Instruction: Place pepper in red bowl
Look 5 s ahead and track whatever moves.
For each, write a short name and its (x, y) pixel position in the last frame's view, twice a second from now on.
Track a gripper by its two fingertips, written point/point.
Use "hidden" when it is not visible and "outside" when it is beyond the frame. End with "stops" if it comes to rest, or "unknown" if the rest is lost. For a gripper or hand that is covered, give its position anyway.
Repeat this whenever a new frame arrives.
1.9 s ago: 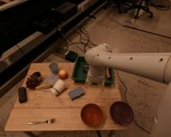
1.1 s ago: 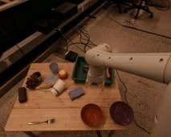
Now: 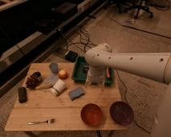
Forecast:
robot's right gripper: (86, 85)/(102, 88) (86, 85)/(102, 88) (86, 85)/(102, 88) (86, 85)/(102, 88) (86, 85)/(102, 88) (86, 85)/(102, 88) (86, 85)/(102, 88) (86, 85)/(102, 88) (94, 77)/(110, 80) (103, 71)/(118, 73) (102, 71)/(118, 73)

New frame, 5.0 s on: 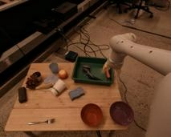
robot's right gripper: (102, 71)/(118, 73) (105, 68)/(119, 70) (107, 67)/(120, 69) (106, 66)/(119, 68) (103, 65)/(116, 67) (100, 66)/(112, 67) (100, 66)/(112, 68) (101, 67)/(113, 68) (101, 67)/(113, 69) (100, 65)/(113, 66) (101, 65)/(113, 66)

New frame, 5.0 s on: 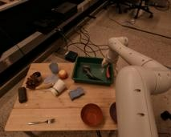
red pepper: (108, 73) (108, 73) (108, 73) (108, 73) (109, 73) (110, 73) (110, 73) (110, 73) (111, 73) (108, 72) (104, 68)
robot's right gripper: (101, 65)/(113, 66) (99, 65)/(111, 66) (98, 65)/(110, 66) (98, 66)/(110, 67) (99, 67)/(111, 68) (100, 69)/(111, 70) (100, 69)/(112, 71) (100, 70)/(112, 71) (101, 72)/(111, 73) (104, 71)/(105, 71) (102, 66)/(103, 66)

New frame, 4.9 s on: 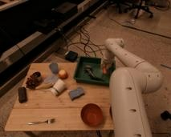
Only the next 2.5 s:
red pepper: (105, 68) (101, 64) (93, 72) (88, 79) (87, 80) (85, 95)
robot's right gripper: (103, 67)/(104, 67) (99, 63)/(100, 63) (90, 69)/(91, 69) (86, 77)/(87, 77) (85, 78)/(86, 78) (82, 90)/(83, 90)

